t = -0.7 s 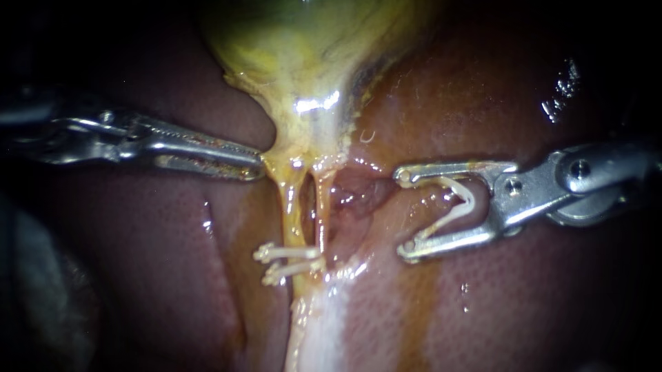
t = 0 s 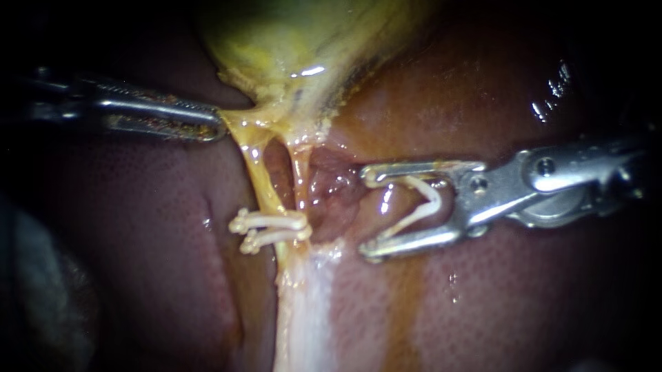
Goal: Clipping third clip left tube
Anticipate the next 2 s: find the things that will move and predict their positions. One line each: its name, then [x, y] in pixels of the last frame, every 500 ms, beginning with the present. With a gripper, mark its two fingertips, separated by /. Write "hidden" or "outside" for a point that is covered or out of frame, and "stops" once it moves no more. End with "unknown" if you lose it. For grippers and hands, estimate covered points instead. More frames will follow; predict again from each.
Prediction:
white surgical clip: [405, 210] [328, 209] [312, 204] [262, 198] [242, 175]
right gripper: [361, 174]/[361, 251] [289, 180]/[280, 245] [279, 176]/[261, 240] [231, 173]/[213, 228] [209, 151]/[191, 199]

